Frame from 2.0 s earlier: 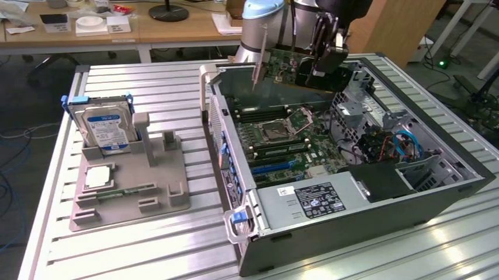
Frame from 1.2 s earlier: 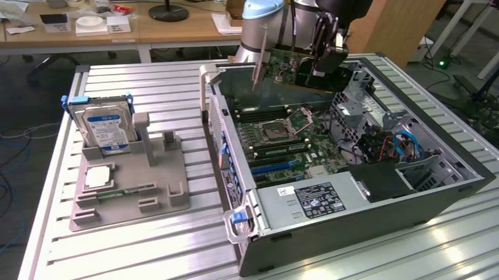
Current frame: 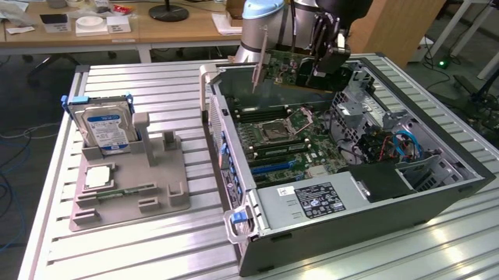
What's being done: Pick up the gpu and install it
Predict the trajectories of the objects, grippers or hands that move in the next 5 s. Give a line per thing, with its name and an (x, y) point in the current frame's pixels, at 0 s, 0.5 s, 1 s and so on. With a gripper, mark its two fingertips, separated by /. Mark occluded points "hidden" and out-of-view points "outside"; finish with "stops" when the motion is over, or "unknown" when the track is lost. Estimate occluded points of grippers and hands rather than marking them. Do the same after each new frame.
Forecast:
green graphics card: (302, 70) (302, 70) (303, 71) (304, 72) (305, 73) (306, 74) (306, 75) (307, 76) (307, 77) (308, 79) (308, 82)

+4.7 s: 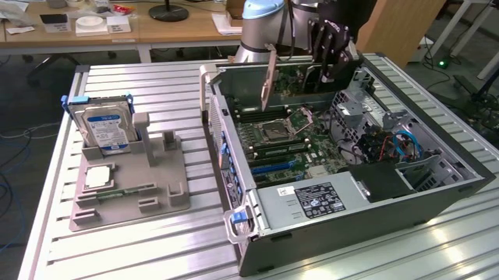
green graphics card: (308, 79) (307, 83) (306, 87) (305, 90) (303, 92) (302, 94) (301, 96) (300, 97) (299, 100) (296, 103) (293, 107)
gripper: (314, 84)/(319, 90) (313, 88)/(317, 94) (312, 91)/(317, 98) (312, 94)/(316, 100) (311, 95)/(315, 102) (309, 98)/(313, 104) (309, 98)/(313, 105) (308, 98)/(313, 105) (307, 102)/(311, 108) (304, 105)/(308, 111) (300, 109)/(304, 115)

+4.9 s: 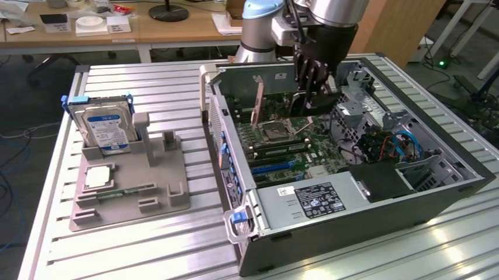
green graphics card: (294, 106) (291, 110) (289, 114) (288, 119) (286, 124) (285, 129) (284, 134) (283, 138) (281, 142) (279, 145) (277, 148)
gripper: (301, 108)/(305, 114) (298, 112)/(302, 118) (298, 117)/(302, 124) (296, 121)/(300, 128) (293, 125)/(297, 132) (290, 129)/(293, 136) (291, 136)/(294, 143) (290, 141)/(293, 148) (289, 144)/(292, 151) (287, 147)/(290, 154) (284, 150)/(287, 157)

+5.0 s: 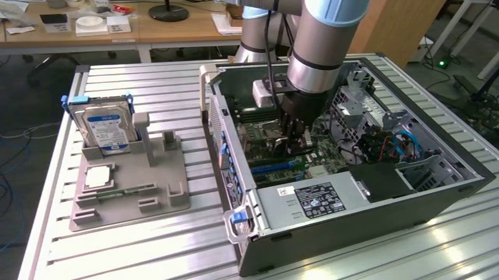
green graphics card: (277, 148) (275, 150) (274, 152) (273, 153) (272, 155) stops
gripper: (284, 150)/(287, 157) (283, 152)/(286, 159) (282, 153)/(285, 160) (281, 154)/(284, 161) (281, 156)/(283, 163) stops

